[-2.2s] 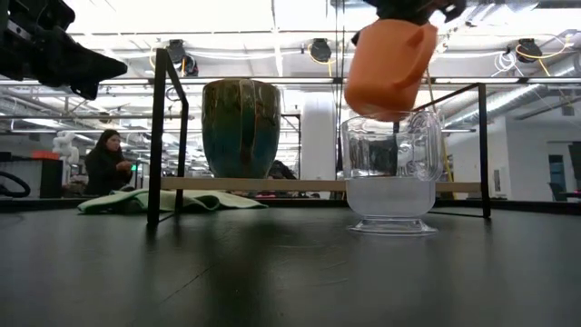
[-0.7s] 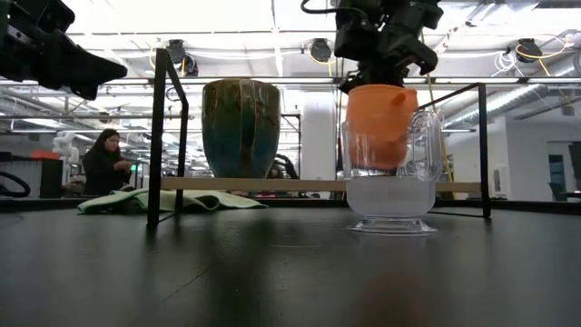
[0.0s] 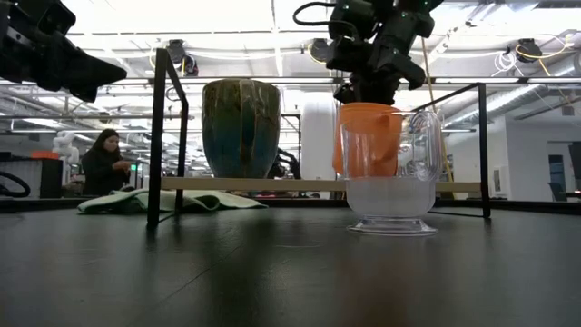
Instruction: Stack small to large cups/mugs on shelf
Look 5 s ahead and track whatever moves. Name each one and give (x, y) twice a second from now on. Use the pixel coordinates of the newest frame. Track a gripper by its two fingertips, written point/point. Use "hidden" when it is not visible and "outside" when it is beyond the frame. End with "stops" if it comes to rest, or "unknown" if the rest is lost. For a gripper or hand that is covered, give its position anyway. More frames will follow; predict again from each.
orange plastic mug: (368, 140) (361, 140) (356, 142) (352, 144) (352, 144) (352, 144) (352, 144) (349, 144) (345, 144) stops
right gripper: (347, 123)/(342, 121) (341, 122)/(336, 118) (333, 113)/(329, 110) (332, 105)/(328, 103) (357, 106)/(354, 105) (382, 121)/(378, 120) (390, 132)/(385, 131) (384, 128)/(380, 126) (384, 106)/(380, 104) (389, 74)/(386, 72) (404, 27)/(399, 25)

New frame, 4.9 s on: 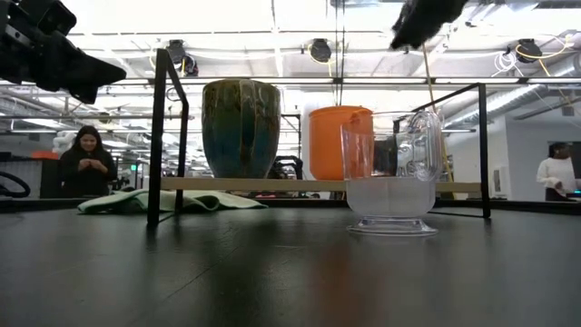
left gripper: (125, 76)/(125, 72) (125, 76)/(125, 72) (125, 76)/(125, 72) (126, 73)/(126, 69) (126, 70)/(126, 65) (126, 70)/(126, 65) (126, 70)/(126, 65) (122, 65)/(121, 60) (115, 58)/(112, 53) (114, 54)/(110, 49) (113, 47)/(109, 43)
right gripper: (394, 49)/(390, 46) outside (461, 15)/(457, 6) (457, 32)/(453, 24) (449, 47)/(445, 40) (438, 41)/(435, 35) (433, 36)/(430, 30) (436, 26)/(432, 21) (440, 15)/(437, 9) (443, 9)/(439, 4) (443, 9)/(439, 4)

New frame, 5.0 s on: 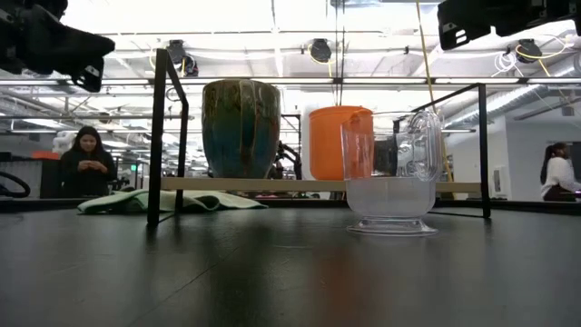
left gripper: (113, 47)/(109, 43) (130, 17)/(123, 13) (156, 0)/(145, 0) outside (286, 0)/(259, 0) outside (384, 15)/(387, 9) (399, 85)/(408, 55) (388, 120)/(395, 95) (385, 126)/(389, 104) (383, 132)/(384, 114)
right gripper: (443, 9)/(439, 4) (443, 4)/(441, 0) (455, 0)/(453, 0) (463, 0)/(460, 0) (463, 0)/(460, 0) (463, 0)/(460, 0) (464, 5)/(462, 1) (467, 12)/(464, 7) stops

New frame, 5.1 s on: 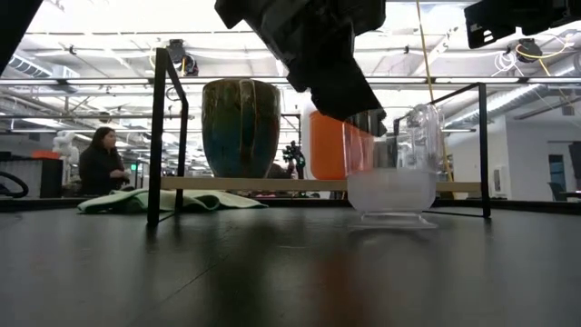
clear footed mug: (392, 165) (390, 169) (391, 170) (392, 170) (392, 170) (392, 170) (389, 170) (412, 130) hidden hidden hidden
left gripper: (382, 134)/(383, 116) (385, 129)/(378, 124) (382, 115)/(374, 115) (378, 107)/(371, 109) (384, 122)/(371, 122) (389, 128)/(375, 126) (386, 122)/(382, 126) (410, 77)/(406, 82) outside outside outside
right gripper: (468, 14)/(465, 8) (469, 20)/(466, 15) (467, 26)/(464, 21) (465, 30)/(462, 25) (464, 27)/(461, 22) (464, 26)/(461, 21) (464, 26)/(461, 21) (464, 26)/(461, 21) (470, 22)/(467, 17) (478, 18)/(475, 12) (484, 13)/(481, 8)

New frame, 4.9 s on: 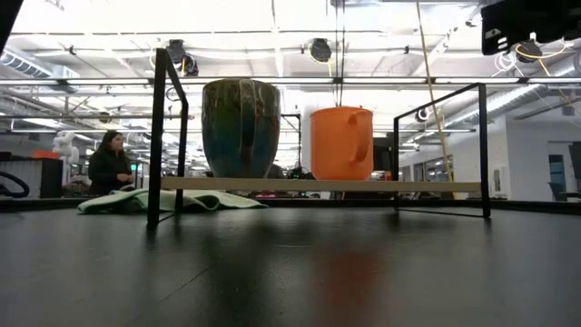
clear footed mug: hidden hidden hidden (352, 5) (357, 35) (364, 78) (369, 76) (388, 44) (439, 72) (462, 105) (475, 119)
left gripper: outside outside outside (345, 0)/(343, 0) (352, 21)/(350, 22) (364, 51)/(361, 55) (368, 49)/(365, 53) (386, 11)/(383, 15) (439, 28)/(436, 32) (467, 60)/(463, 66) (481, 70)/(476, 76)

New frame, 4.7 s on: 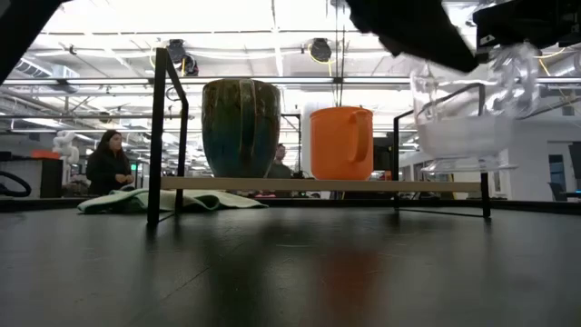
clear footed mug: (469, 111) (478, 124) (487, 137) (488, 154) (486, 170) (490, 170) (482, 168) stops
left gripper: (476, 64)/(471, 70) (485, 74)/(479, 80) (494, 84)/(488, 90) (496, 101)/(489, 108) (494, 118)/(487, 125) (497, 119)/(490, 126) (498, 105)/(489, 120) outside outside outside outside

